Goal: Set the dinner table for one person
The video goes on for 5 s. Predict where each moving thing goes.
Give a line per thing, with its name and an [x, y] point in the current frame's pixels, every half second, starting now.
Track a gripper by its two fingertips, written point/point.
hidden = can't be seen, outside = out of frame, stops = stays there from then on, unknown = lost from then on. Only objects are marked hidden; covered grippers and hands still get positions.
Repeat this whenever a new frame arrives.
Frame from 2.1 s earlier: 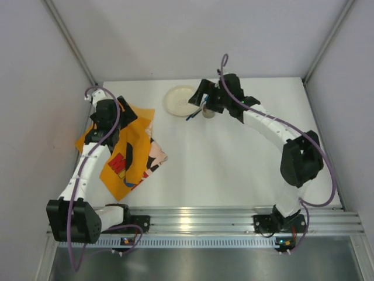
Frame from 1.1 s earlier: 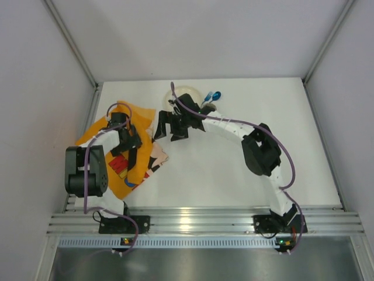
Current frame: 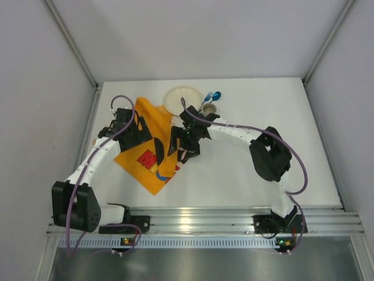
orange Mickey Mouse placemat: [146, 143] [146, 143] [146, 143] [146, 143] [146, 143] [146, 143] [146, 142] [147, 140] [169, 131] [192, 130] [206, 122]
robot's left gripper: [131, 147]/[150, 139] [137, 172]/[154, 162] [139, 174]/[153, 166] [140, 173]/[153, 166] [139, 172]/[152, 165] [145, 162]/[160, 156] [147, 186]/[163, 181] [150, 191]/[163, 187] [156, 182]/[156, 182] [142, 136]/[142, 136] [131, 99]/[131, 99]
robot's right gripper: [168, 155]/[184, 159] [164, 169]/[176, 172] [161, 168]/[170, 170] [158, 174]/[165, 176] [162, 173]/[162, 173] [170, 157]/[170, 157] [183, 135]/[183, 135] [194, 125]/[194, 126] [209, 120]/[209, 120] [263, 97]/[263, 97] [269, 92]/[269, 92]

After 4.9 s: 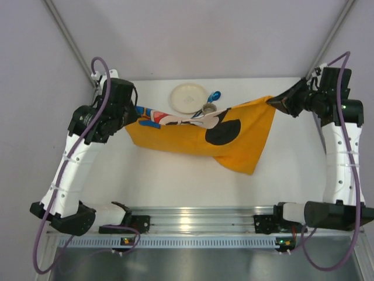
orange Mickey Mouse placemat: [207, 133] [203, 92] [194, 116] [199, 155] [199, 156] [199, 157] [199, 164] [195, 163] stops
robot's left gripper: [132, 113]/[132, 113] [133, 69]/[133, 69] [137, 148]/[137, 148] [134, 170]/[151, 156] [148, 150]/[164, 141] [148, 153]/[163, 145] [145, 160]/[161, 152] [144, 156]/[161, 148] [139, 143]/[157, 134] [137, 149]/[155, 140] [135, 149]/[153, 140]
robot's right gripper: [269, 101]/[269, 102] [274, 67]/[274, 67] [263, 149]/[263, 149] [259, 147]/[271, 165] [242, 128]/[242, 128] [243, 143]/[243, 143] [249, 152]/[249, 152] [249, 130]/[249, 130] [217, 99]/[225, 105] [214, 108]/[219, 112] [216, 108]/[216, 108]

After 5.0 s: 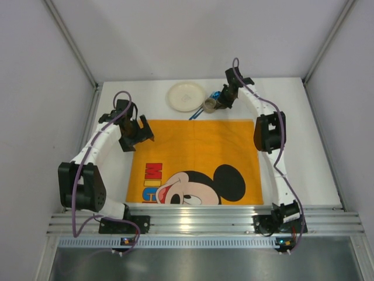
cream plate: [186, 97] [186, 97] [186, 97] [186, 97] [186, 97] [186, 97] [187, 95] [187, 98] [184, 94] [182, 99] [189, 131]
small metal cup: [210, 105] [235, 109] [238, 131] stops
robot's left gripper: [135, 149]/[153, 140] [136, 149]/[153, 139] [135, 150]/[153, 141] [135, 151]/[153, 143] [137, 151]/[154, 143] [137, 150]/[154, 141] [138, 146]/[155, 138] [138, 146]/[155, 138] [137, 145]/[154, 137] [134, 142]/[151, 134] [134, 145]/[151, 137]
robot's right gripper: [216, 109]/[216, 109] [242, 112]/[242, 112] [246, 132]/[246, 132] [241, 122]/[251, 125] [212, 94]/[214, 95] [205, 99]/[206, 101] [205, 101]/[206, 103] [204, 99]/[206, 101] [199, 104]/[199, 104] [200, 106]/[200, 106] [212, 142]/[212, 142]

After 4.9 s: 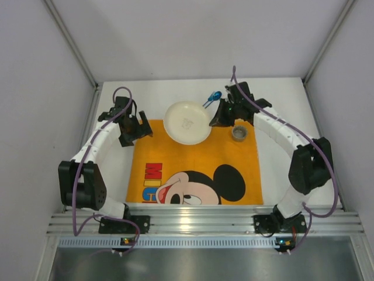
cream plate: [188, 123] [194, 161] [195, 169] stops
blue spoon: [207, 104] [207, 104] [207, 104] [207, 104] [206, 103] [205, 101] [205, 101] [205, 101] [216, 107] [236, 119] [241, 122]
blue fork: [203, 105] [203, 105] [203, 105] [203, 105] [200, 104] [198, 104] [198, 104] [198, 104] [210, 110] [224, 118] [228, 121]
robot's left gripper: [134, 144]/[151, 136] [133, 146]/[151, 138] [132, 150]/[150, 142] [134, 152]/[152, 144] [136, 147]/[152, 139] [142, 149]/[157, 140] [145, 120]/[159, 112] [186, 97]/[195, 90] [200, 104]/[210, 97] [218, 113]/[229, 106] [174, 96]/[184, 87]
robot's right gripper: [211, 125]/[211, 125] [211, 161]/[220, 163] [201, 109]/[217, 114] [196, 99]/[207, 108] [196, 98]/[205, 107] [204, 108]/[204, 108] [202, 96]/[212, 107] [238, 98]/[249, 110] [242, 101]/[252, 114] [239, 103]/[249, 114] [254, 106]/[265, 117]

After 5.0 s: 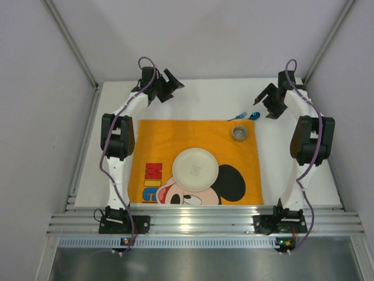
blue spoon: [241, 122] [241, 122] [241, 116] [242, 99] [228, 123] [225, 157] [231, 164] [228, 167] stops
blue fork: [228, 121] [228, 121] [224, 115] [222, 109] stops
robot's left gripper: [174, 96]/[184, 86] [172, 105]/[184, 96] [169, 108]/[181, 99] [163, 109]/[176, 101] [155, 121]/[169, 114] [149, 131]/[165, 125] stops
robot's right gripper: [255, 105]/[266, 116] [258, 115]/[263, 119] [255, 114]/[256, 114] [260, 94]/[260, 95] [226, 92]/[226, 92] [226, 138]/[227, 138] [231, 144]/[231, 144] [229, 150]/[229, 150] [222, 153]/[232, 148] [224, 103]/[239, 103] [237, 98]/[245, 106]

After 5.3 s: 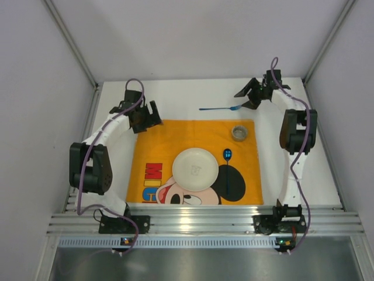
blue fork: [221, 108] [221, 108] [220, 108] [217, 107] [213, 105] [205, 109] [197, 130] [191, 135] [168, 148] [153, 162] [158, 166]
robot's left gripper: [146, 130]/[162, 124] [147, 127]/[163, 120] [148, 126]/[163, 120] [146, 127]/[162, 120] [145, 120]/[160, 115] [181, 110]/[196, 117] [188, 127]/[201, 136] [195, 140]/[195, 140] [163, 160]/[163, 161] [155, 169]/[156, 169] [156, 173]/[162, 173]
robot's right gripper: [236, 97]/[242, 105] [240, 99]/[246, 107] [236, 102]/[240, 107] [234, 106]/[234, 106] [232, 100]/[232, 100] [220, 101]/[220, 101] [213, 116]/[213, 116] [211, 112]/[214, 112] [213, 108]/[227, 112] [214, 110]/[229, 116] [215, 113]/[230, 119]

